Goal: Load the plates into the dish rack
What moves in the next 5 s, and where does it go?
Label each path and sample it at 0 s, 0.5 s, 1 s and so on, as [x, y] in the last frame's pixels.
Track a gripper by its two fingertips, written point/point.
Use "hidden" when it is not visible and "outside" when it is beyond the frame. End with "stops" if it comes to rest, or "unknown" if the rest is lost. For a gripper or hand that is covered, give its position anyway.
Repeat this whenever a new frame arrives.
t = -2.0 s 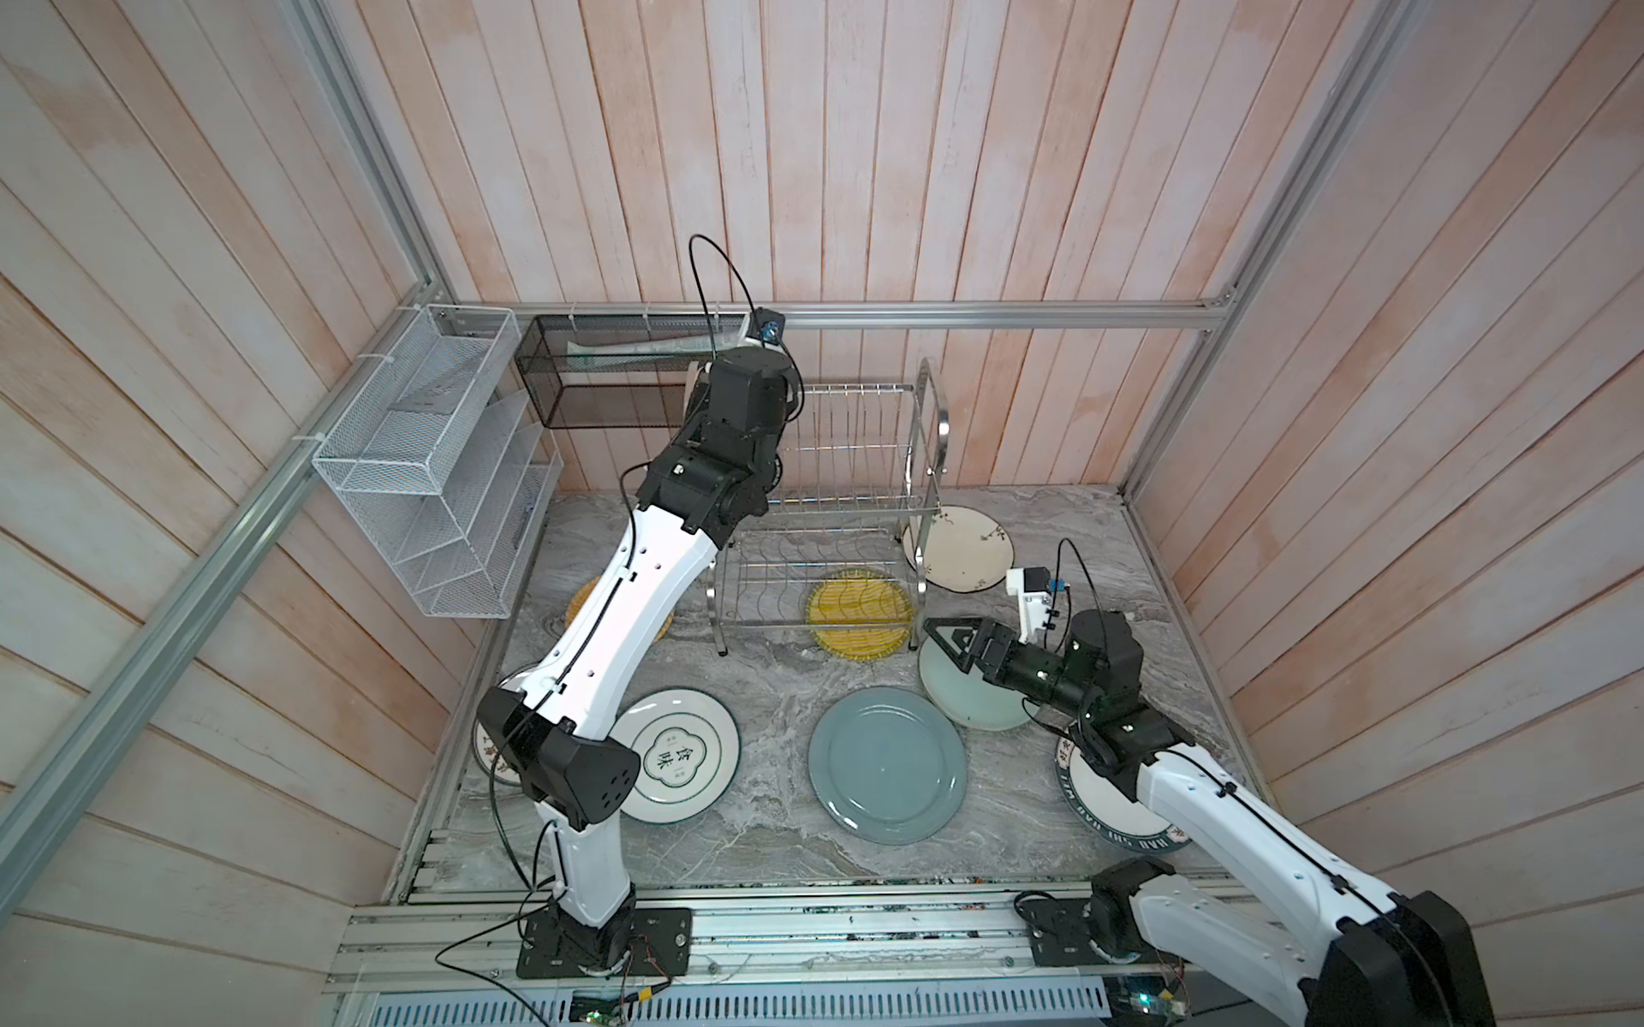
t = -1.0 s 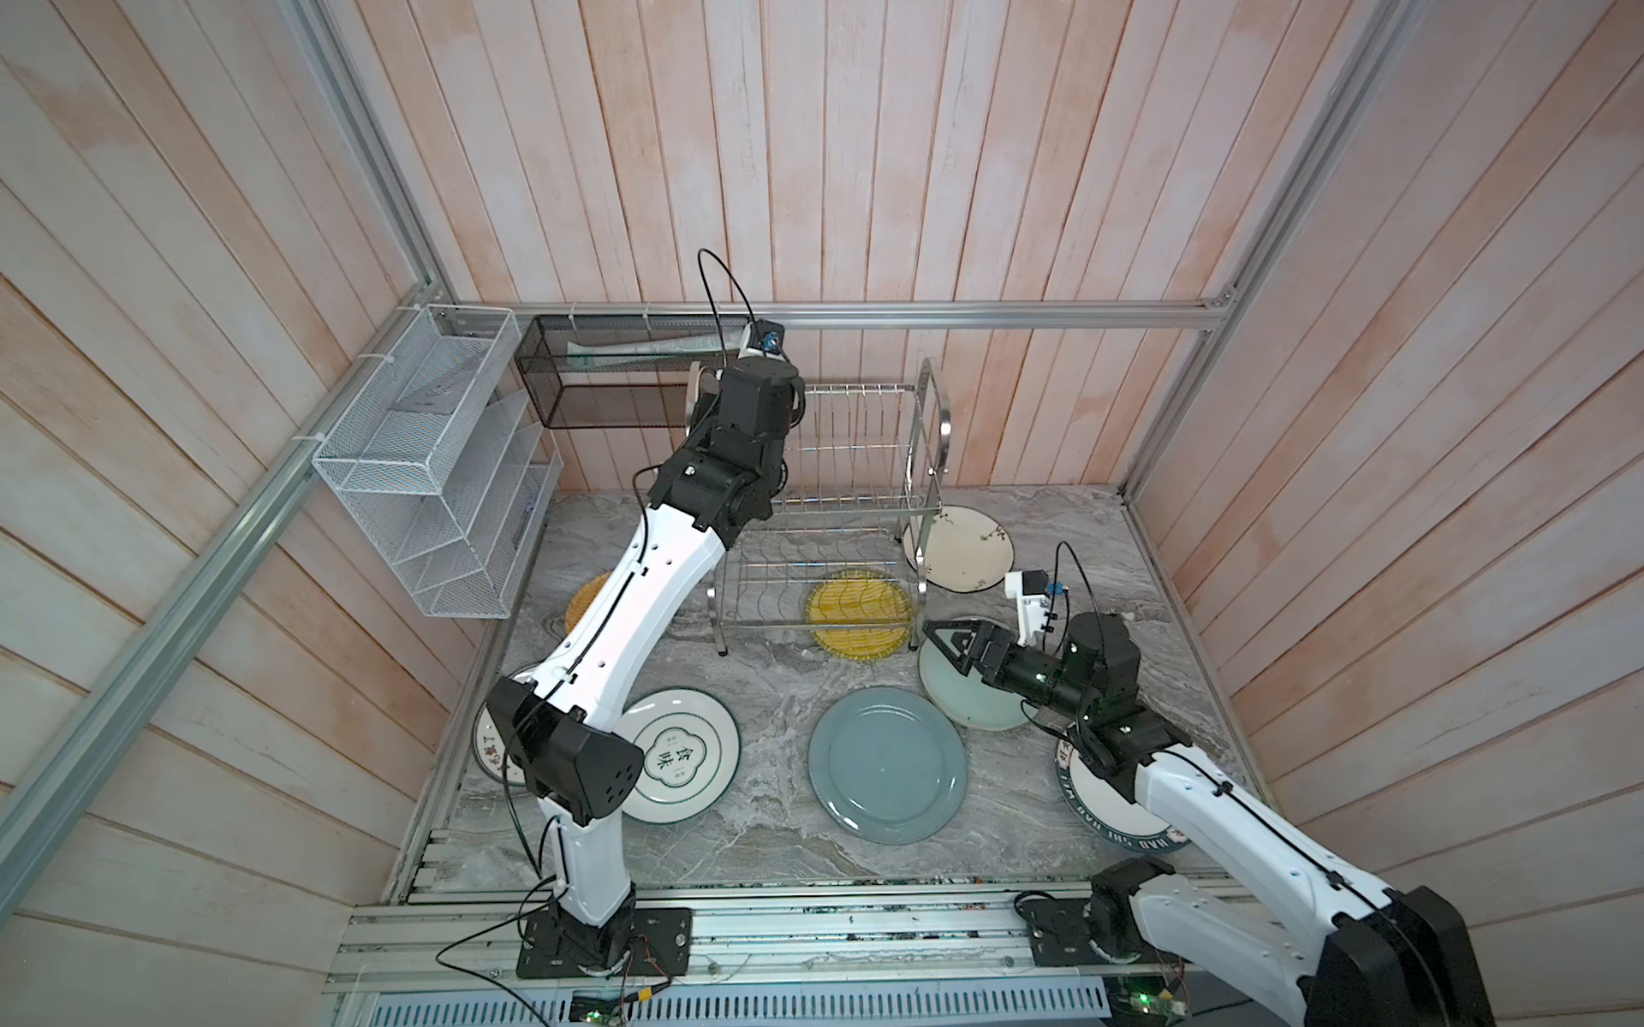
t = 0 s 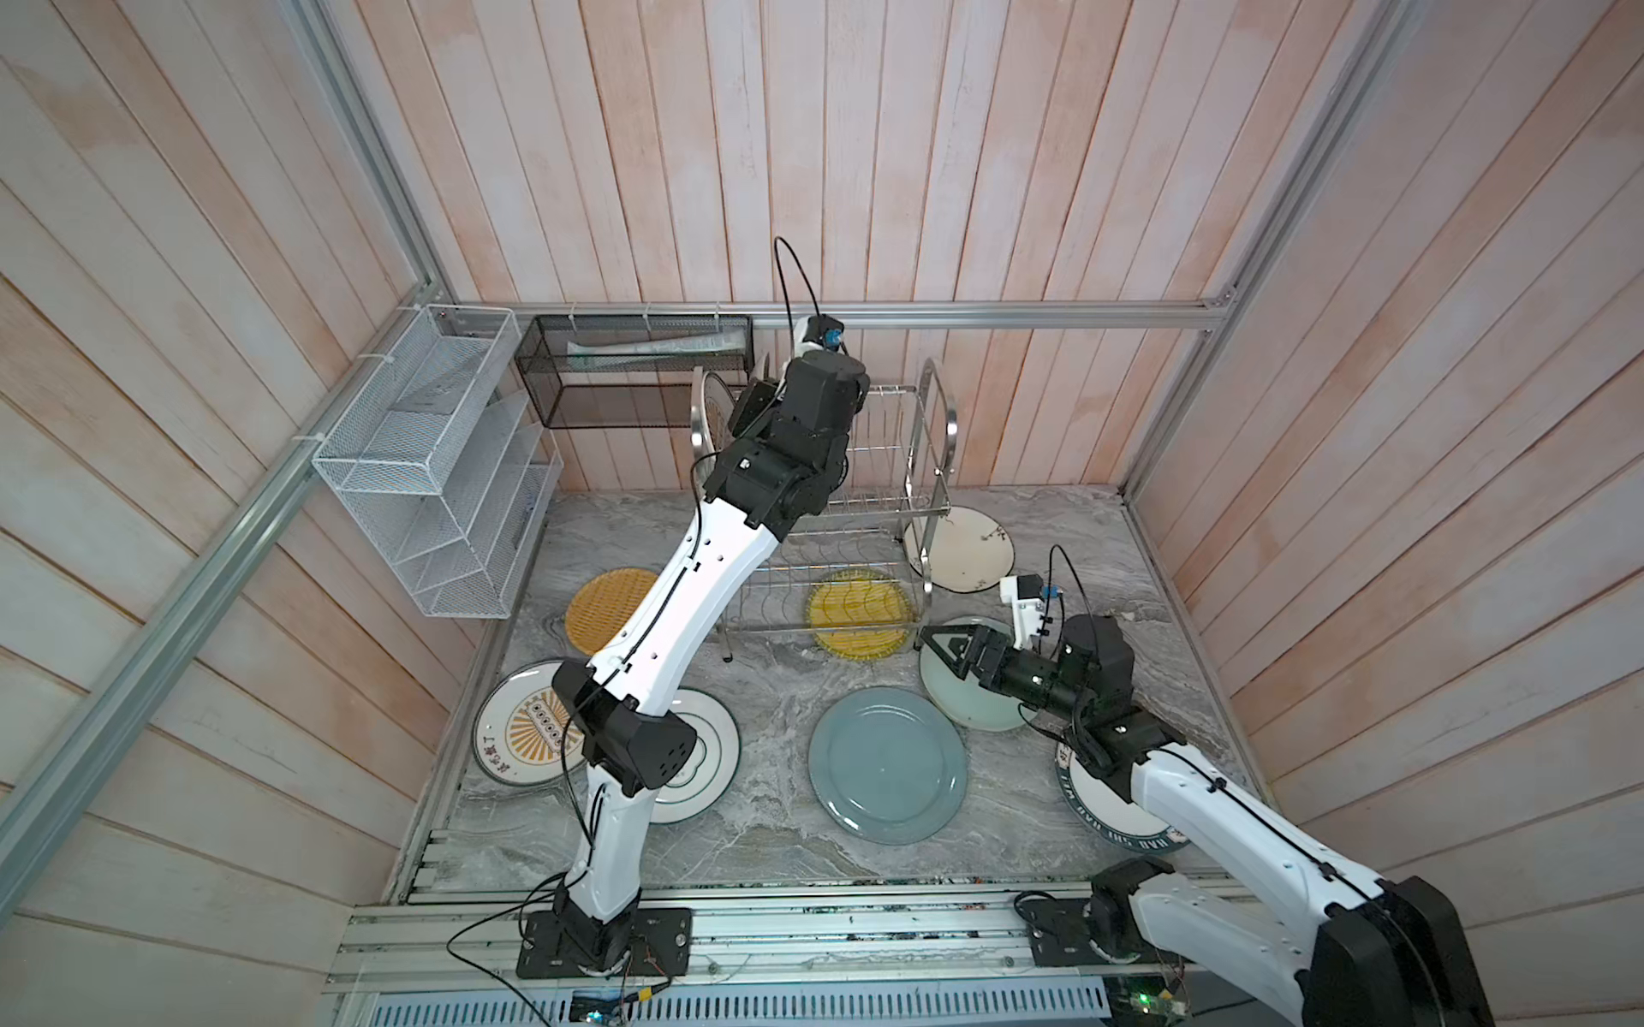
robot's left gripper: [755, 384]/[758, 385] [773, 384]/[776, 385] [753, 383]/[756, 384] [752, 395]/[755, 396] [748, 405]/[751, 405] [731, 398]/[752, 402] [715, 388]/[754, 394] [644, 420]/[740, 431] [745, 618]/[803, 655] [787, 650]/[831, 694] [788, 647]/[830, 693]
robot's right gripper: [924, 631]/[950, 643] [924, 637]/[951, 649] [923, 640]/[949, 650] [923, 643]/[948, 654] [923, 643]/[948, 654] [923, 643]/[949, 654] [932, 625]/[962, 635] [1012, 568]/[1046, 590] [1021, 563]/[1052, 592] [1004, 542]/[1029, 562] [987, 548]/[1005, 563]

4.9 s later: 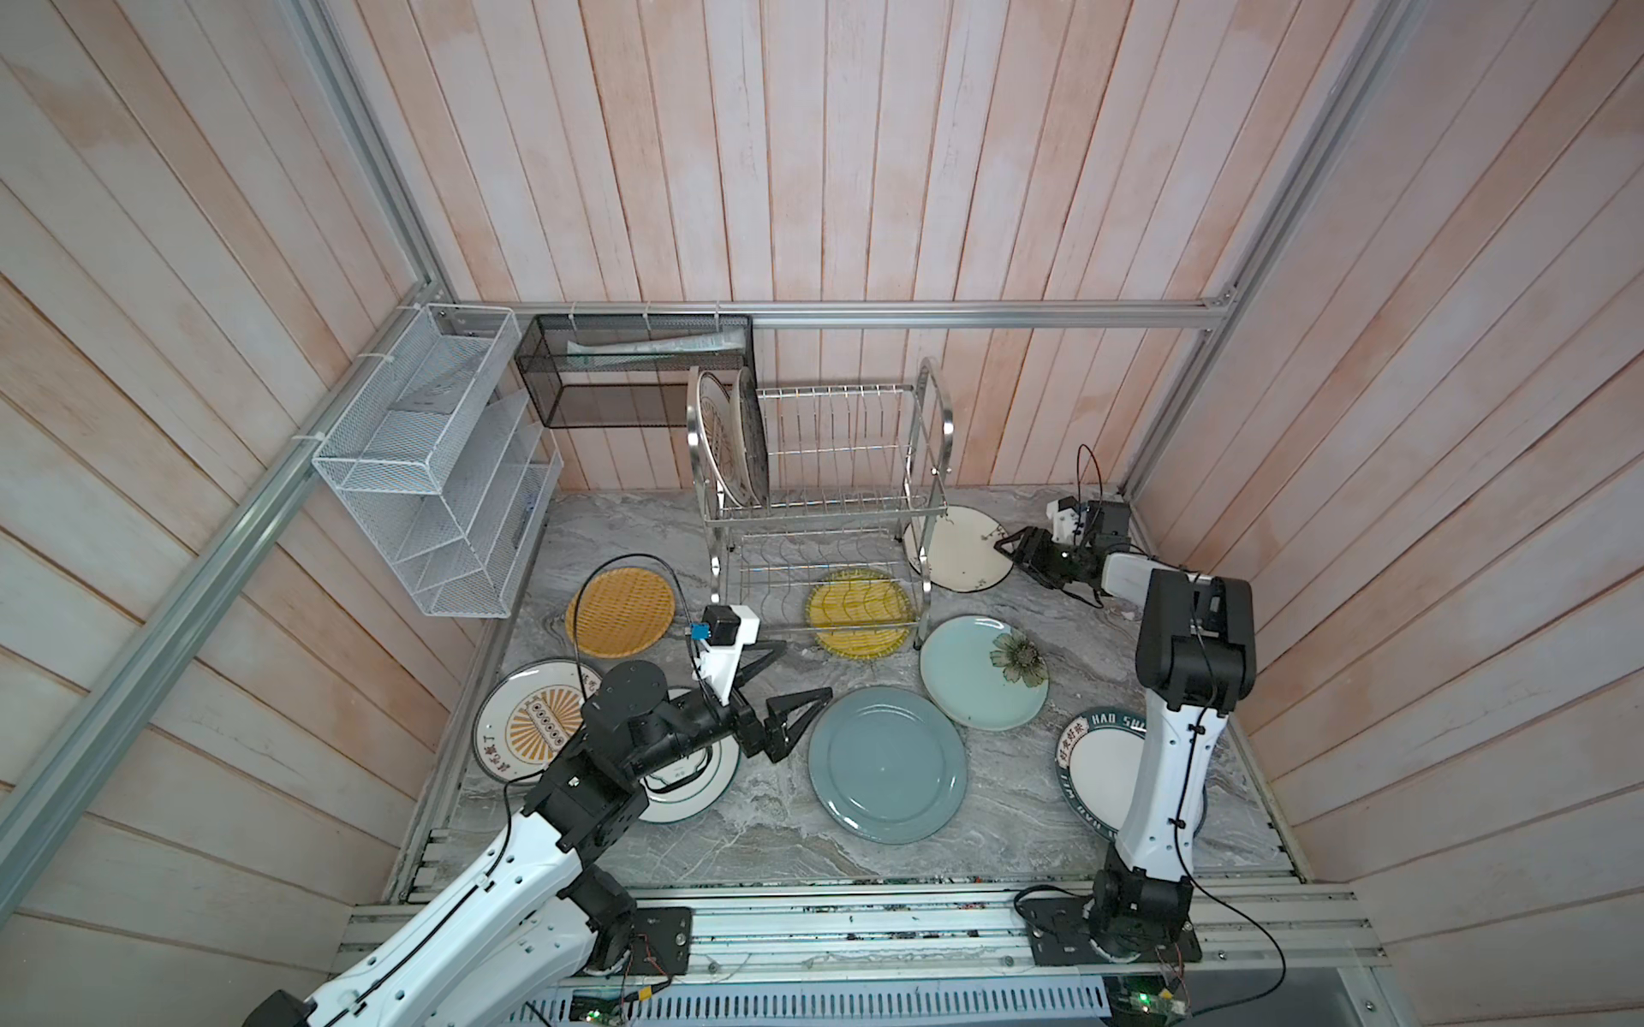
cream plate with floral sprigs: [958, 547] [951, 547] [967, 559] [1016, 574] [1024, 584] [992, 614] [951, 637] [943, 637] [919, 699] [914, 616] [838, 419]
robot's left gripper: [788, 647]/[830, 693] [787, 645]/[830, 691] [780, 641]/[826, 684] [767, 644]/[815, 666] [806, 672]/[850, 676] [884, 686]/[925, 684] [904, 671]/[922, 664] [898, 661]/[899, 660] [867, 716]/[870, 715] [873, 657]/[877, 658] [777, 445]/[782, 444]
robot's right gripper: [993, 546]/[1013, 562] [988, 557]/[993, 562] [1006, 573]/[1007, 575] [1062, 596]/[1063, 598] [1077, 615]/[1078, 617] [1040, 647]/[1040, 650] [1008, 659]/[1009, 661] [1003, 660]/[1004, 662] [1000, 622]/[1013, 640] [976, 640]/[995, 654] [939, 675]/[958, 681]

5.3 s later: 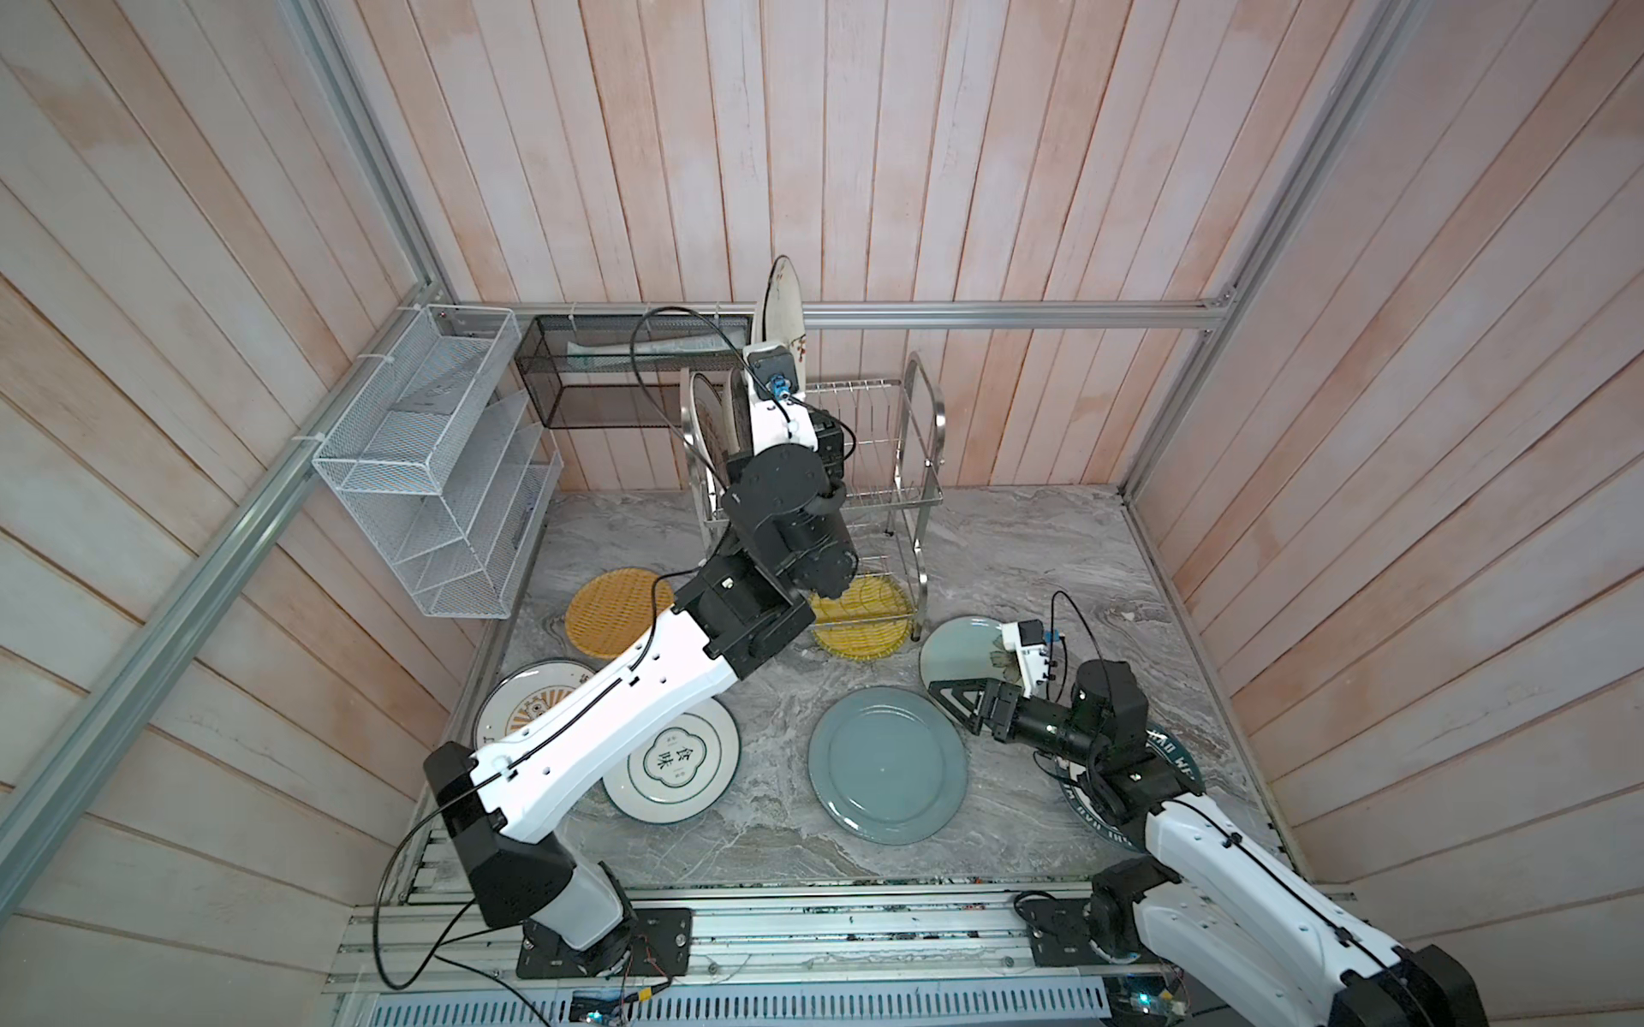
cream plate with floral sprigs: [784, 347] [785, 387] [780, 401] [760, 393] [760, 388] [799, 376] [784, 395] [773, 412] [773, 416] [766, 421] [757, 425]
robot's left gripper: [757, 391]/[762, 390] [777, 397]/[781, 397] [769, 404]/[773, 404] [754, 402]/[758, 402] [757, 406]/[761, 405] [791, 387]/[795, 387] [776, 408]/[780, 408] [768, 421]/[771, 420] [764, 423]/[771, 422] [759, 414]/[773, 411] [756, 405]/[772, 401]

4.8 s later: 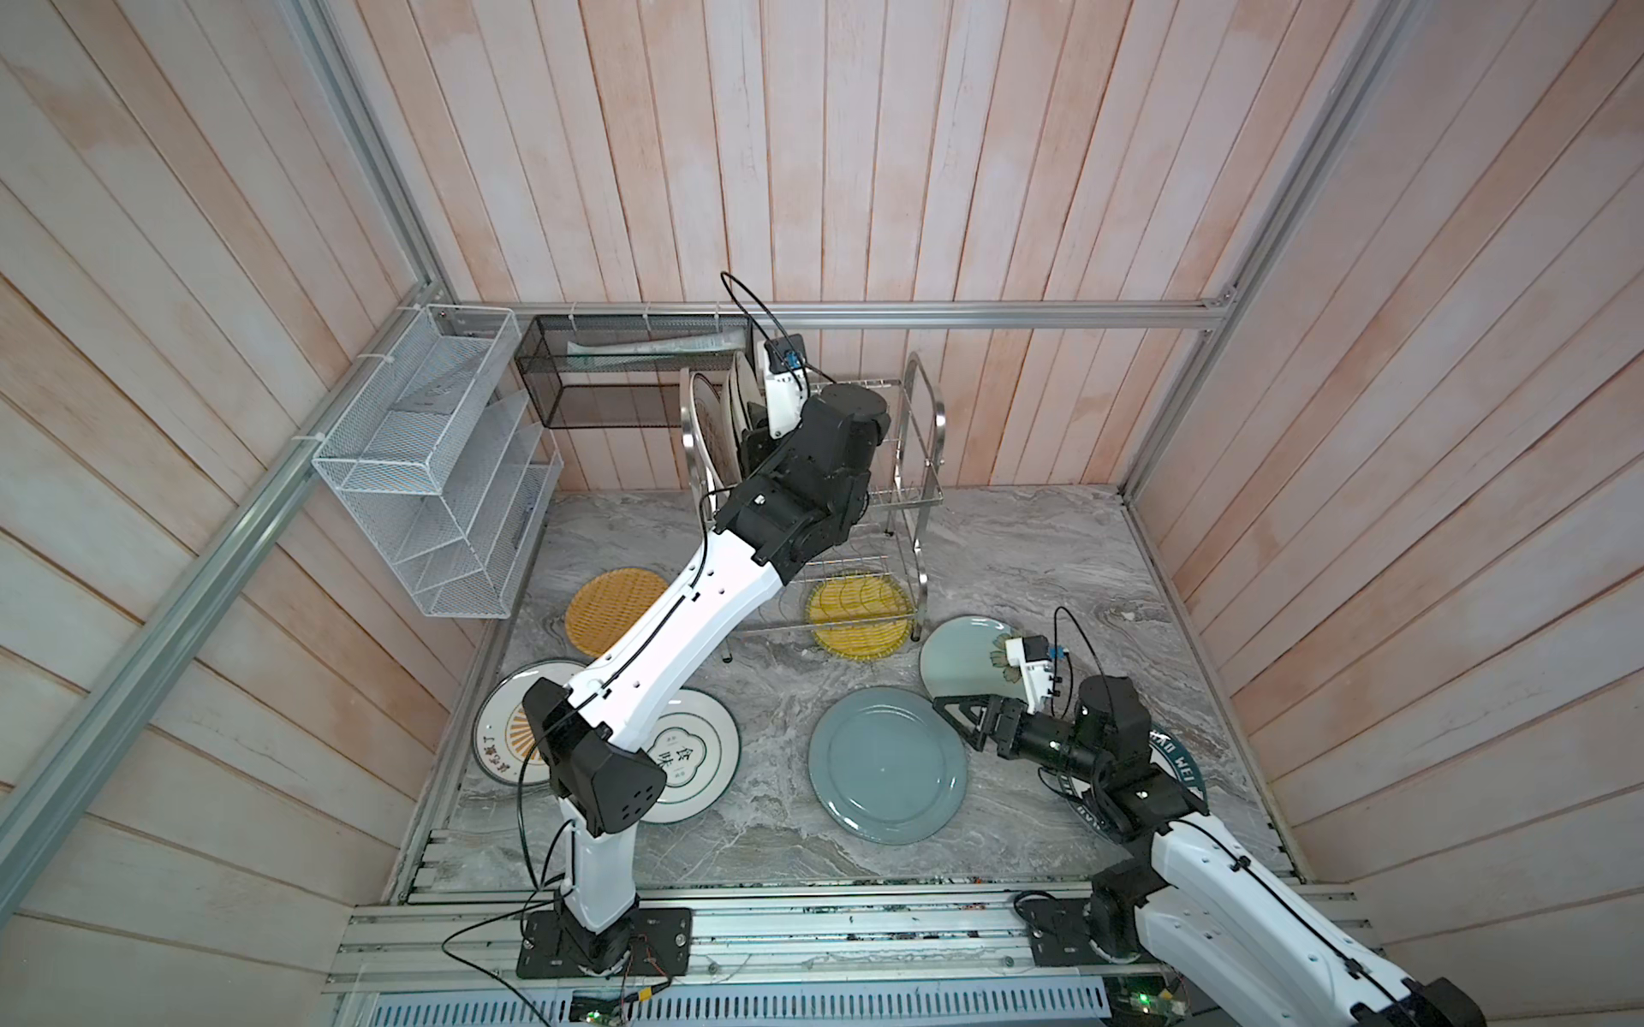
robot's left gripper: [750, 405]/[766, 401] [764, 392]/[783, 388] [744, 388]/[788, 384] [737, 556]/[809, 585] [808, 663]/[851, 713] [815, 668]/[852, 725] [824, 674]/[857, 731] [828, 677]/[859, 735] [829, 673]/[863, 727] [828, 675]/[864, 719] [822, 666]/[861, 698]
robot's right gripper: [936, 702]/[961, 706] [937, 696]/[963, 699] [943, 677]/[975, 680] [986, 658]/[1031, 677] [1028, 669]/[1064, 701] [1024, 640]/[1056, 662] [1015, 657]/[1040, 674] [1032, 653]/[1061, 672] [1017, 665]/[1036, 679] [1028, 661]/[1031, 663] [1056, 663]/[1060, 665]

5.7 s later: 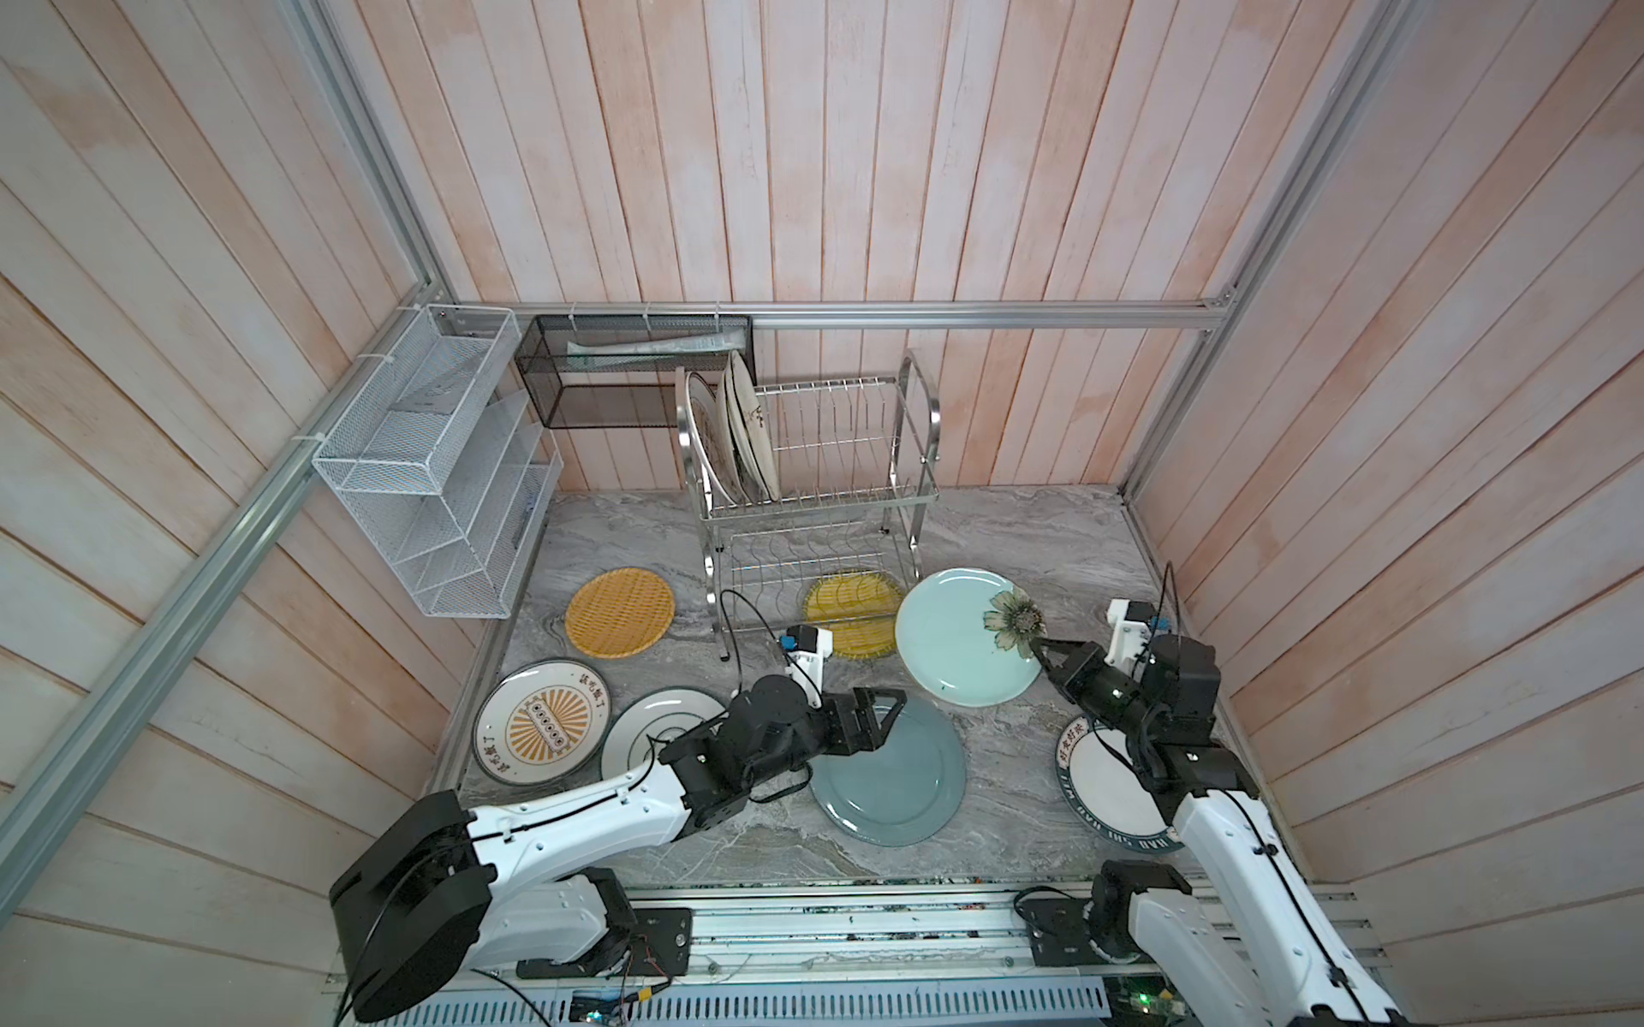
mint green flower plate: [968, 637] [937, 652] [935, 654] [929, 673] [915, 719] [925, 547] [827, 354] [804, 370] [781, 385] [786, 406] [784, 416]
robot's left gripper: [857, 698]/[904, 696] [876, 691]/[898, 679] [886, 678]/[891, 674] [893, 672]/[896, 670] [863, 725]/[867, 724] [855, 573]/[861, 574] [786, 390]/[793, 388] [783, 364]/[788, 363] [773, 375]/[777, 375] [780, 386]/[784, 386] [776, 397]/[783, 396]
robot's right gripper: [1035, 641]/[1037, 644] [1003, 649]/[1005, 652] [1003, 652]/[1004, 654] [1004, 654]/[1006, 657] [996, 621]/[1021, 638] [991, 623]/[1022, 638] [969, 648]/[1000, 657] [962, 655]/[993, 663] stops

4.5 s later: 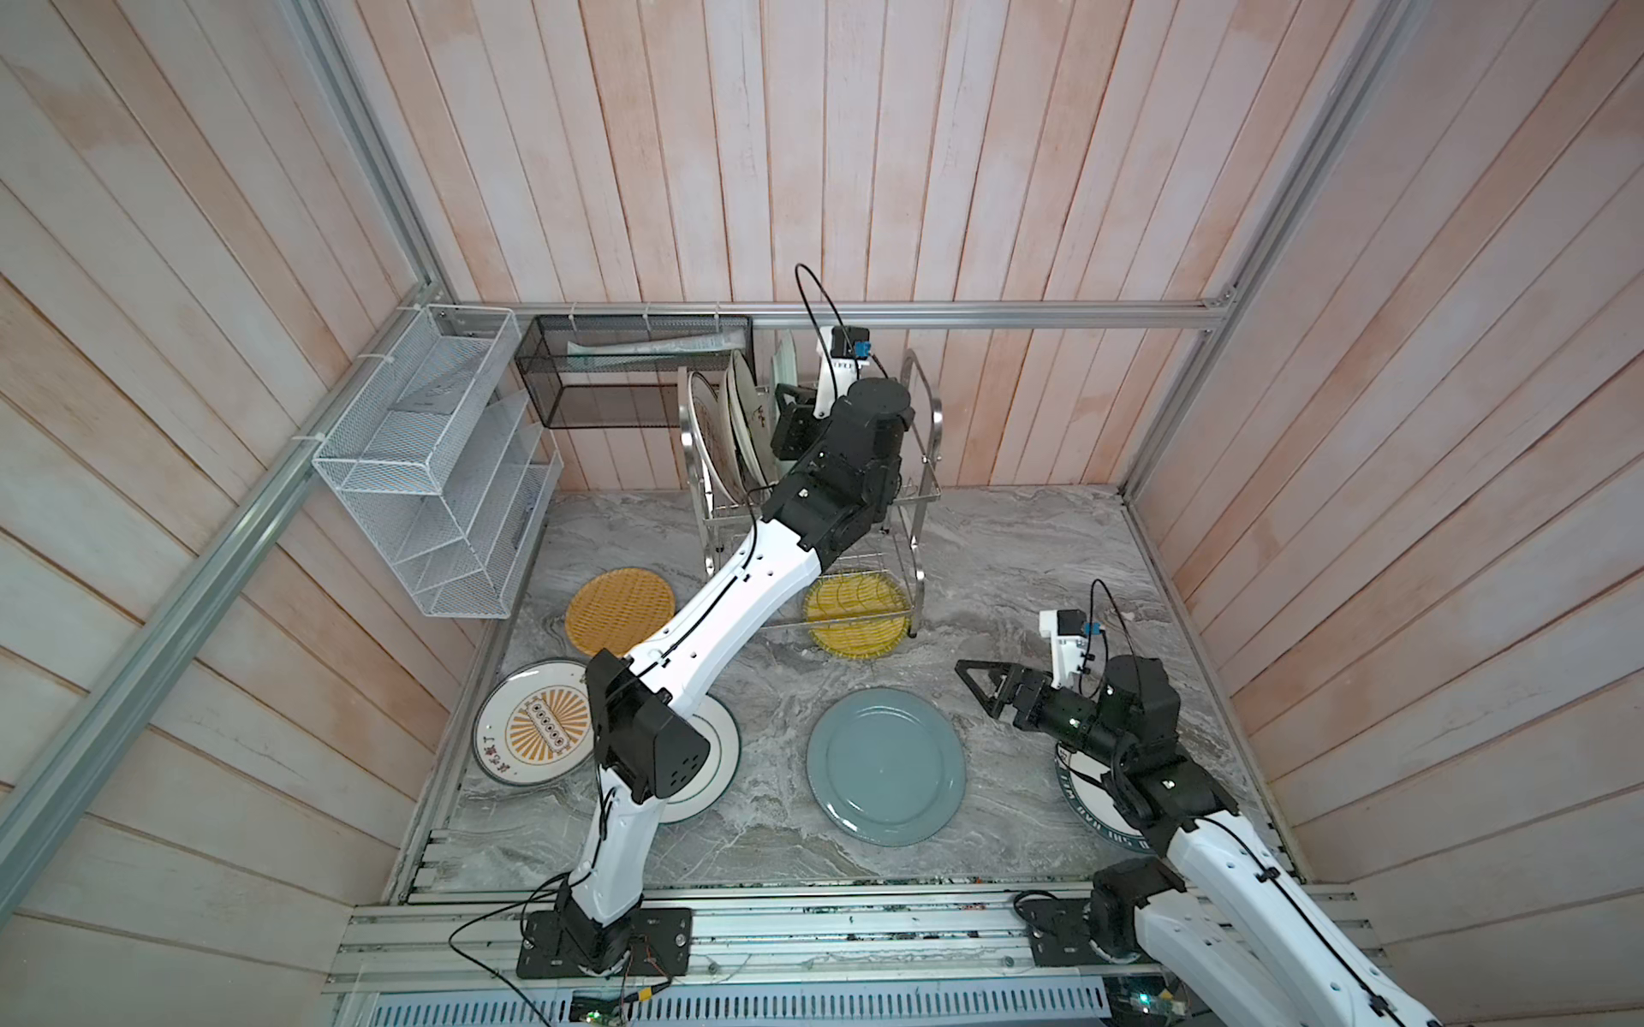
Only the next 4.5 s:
robot's left gripper: [780, 386]/[784, 386] [776, 397]/[783, 396] [770, 396]/[788, 394] [765, 388]/[787, 386] [762, 375]/[791, 372] [731, 388]/[806, 383] [718, 495]/[801, 514] [738, 656]/[796, 696] [768, 686]/[819, 726] [780, 693]/[828, 733]
robot's right gripper: [959, 664]/[990, 672] [958, 667]/[990, 675] [958, 668]/[988, 676] [956, 671]/[987, 679] [956, 671]/[988, 679] [962, 666]/[999, 675] [969, 654]/[1011, 667] [981, 635]/[1029, 654] [1084, 643]/[1126, 691] [1200, 728]/[1221, 799]

